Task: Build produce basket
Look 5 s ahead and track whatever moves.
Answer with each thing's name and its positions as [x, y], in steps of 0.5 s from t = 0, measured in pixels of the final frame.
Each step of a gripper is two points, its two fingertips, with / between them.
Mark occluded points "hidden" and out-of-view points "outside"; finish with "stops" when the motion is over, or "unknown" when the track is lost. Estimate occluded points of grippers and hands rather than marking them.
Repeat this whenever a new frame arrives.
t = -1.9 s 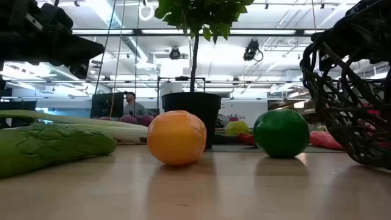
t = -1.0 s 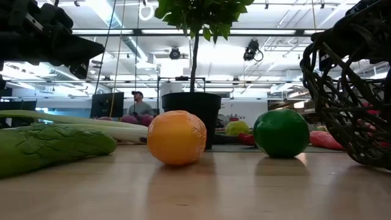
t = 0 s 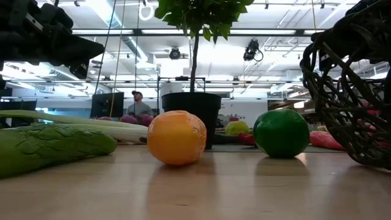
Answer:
robot's left gripper: [105, 52]/[104, 50] [105, 51]/[104, 49] [115, 31]/[114, 29] outside outside outside outside outside outside outside [120, 22]/[128, 7]
robot's right gripper: [311, 39]/[310, 40] [311, 39]/[310, 40] [311, 39]/[310, 40] [310, 39]/[309, 40] [303, 45]/[303, 46] [306, 13]/[305, 14] outside outside outside outside outside/[270, 1]

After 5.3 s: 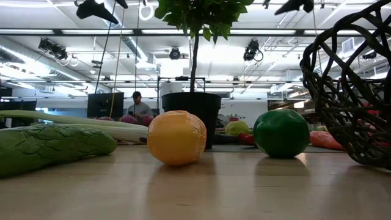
robot's left gripper: [118, 24]/[127, 9] [116, 28]/[126, 15] [96, 79]/[106, 67] [84, 65]/[100, 44] [63, 84]/[94, 67] [44, 134]/[94, 119] [52, 158]/[96, 149] [158, 72]/[176, 55] outside outside outside
robot's right gripper: [263, 8]/[275, 17] [269, 39]/[283, 45] [280, 38]/[293, 46] [300, 30]/[316, 39] [325, 12]/[336, 26] outside/[346, 13] outside/[347, 10] outside outside outside outside

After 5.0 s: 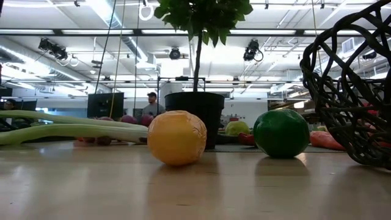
robot's left gripper: outside outside outside outside [153, 14]/outside [86, 51]/[81, 37] [31, 32]/[13, 14] outside outside outside outside

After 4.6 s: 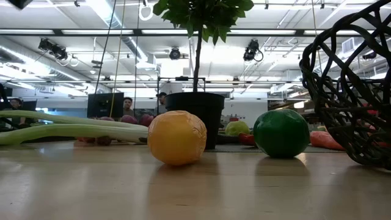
robot's left gripper: outside outside outside outside outside [118, 13]/outside outside outside outside outside outside

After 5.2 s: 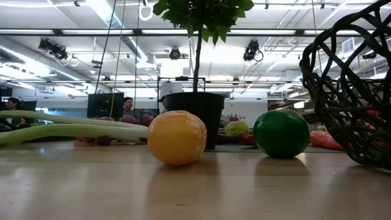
robot's left gripper: outside outside outside outside outside outside outside outside [146, 67]/[188, 28] [141, 102]/[188, 86] [155, 114]/[213, 97]

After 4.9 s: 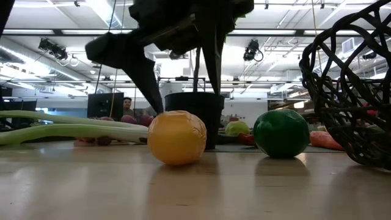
orange fruit: [177, 138] [177, 138] [177, 138] [189, 122] [265, 32] [292, 5] [298, 0] hidden hidden hidden hidden
robot's left gripper: [159, 113]/[213, 95] [148, 126]/[212, 112] [146, 160]/[217, 151] [162, 152]/[206, 143] [243, 54]/[291, 8] outside [310, 5]/outside outside outside outside outside
robot's right gripper: outside outside outside outside outside outside outside outside [338, 12]/[356, 30] [328, 78]/[350, 81] [314, 109]/[338, 110]

